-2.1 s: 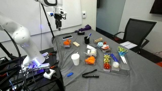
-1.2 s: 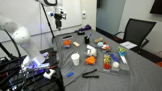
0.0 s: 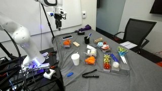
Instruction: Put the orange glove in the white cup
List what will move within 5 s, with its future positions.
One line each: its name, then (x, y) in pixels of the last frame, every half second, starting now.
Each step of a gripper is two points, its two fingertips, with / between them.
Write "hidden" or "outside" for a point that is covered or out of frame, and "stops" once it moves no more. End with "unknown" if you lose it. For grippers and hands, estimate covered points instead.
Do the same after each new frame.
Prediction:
gripper: (60, 30)/(57, 29) (60, 30)/(58, 29) (62, 32)/(60, 30) (65, 34)/(63, 31) (66, 36)/(64, 33) (66, 38)/(65, 35) (67, 40)/(66, 38) stops

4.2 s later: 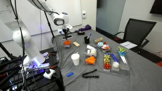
orange glove: (67, 42) (67, 43) (67, 43) (67, 43) (67, 43) (67, 43) (67, 42) (67, 41) (67, 37) (69, 34) (71, 32)
gripper: (67, 40)/(66, 38) (67, 40)/(66, 38) (67, 41)/(66, 39) (68, 43)/(67, 40) (68, 44)/(67, 41) (68, 44)/(67, 43) (67, 43)/(67, 43) (67, 39)/(67, 39) (67, 33)/(67, 32) (70, 28)/(70, 28) (73, 24)/(73, 24)

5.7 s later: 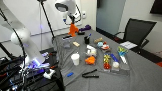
orange glove: (73, 30) (74, 31) (74, 33) (74, 35) (74, 38) (74, 40) (75, 40) (75, 41) (75, 44) (74, 48) (74, 50)
gripper: (74, 24)/(74, 24) (76, 24)/(76, 24) (76, 26)/(76, 26) (74, 28)/(74, 28) (75, 31)/(75, 31) (75, 32)/(75, 32) (75, 32)/(75, 31) (76, 32)/(76, 32) (76, 36)/(76, 36) (76, 40)/(75, 40) (75, 42)/(75, 42)

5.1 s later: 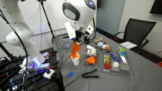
orange glove: (74, 50) (75, 51) (74, 53) (75, 52) (76, 52) (76, 53) (76, 54) (76, 56) (76, 56) stops
gripper: (75, 42)/(75, 42) (76, 43)/(76, 43) (75, 46)/(75, 46) (77, 46)/(77, 46) (78, 46)/(78, 45) (78, 46)/(78, 46) (76, 49)/(76, 48) (76, 54)/(76, 54) (74, 56)/(74, 56) (75, 57)/(75, 57) (75, 59)/(75, 59)

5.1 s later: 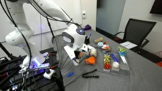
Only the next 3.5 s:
orange glove: (76, 57) (76, 57) (76, 57) (75, 57) (75, 57) (74, 56) (73, 56) (72, 56)
white cup: (76, 60) (76, 60) (75, 60) (74, 59) (73, 59) stops
gripper: (75, 59)/(75, 59) (75, 60)/(75, 60) (76, 60)/(76, 60) (75, 60)/(74, 59) (75, 60)/(72, 57) (75, 58)/(71, 54) (74, 57)/(72, 55) (73, 56)/(73, 56)

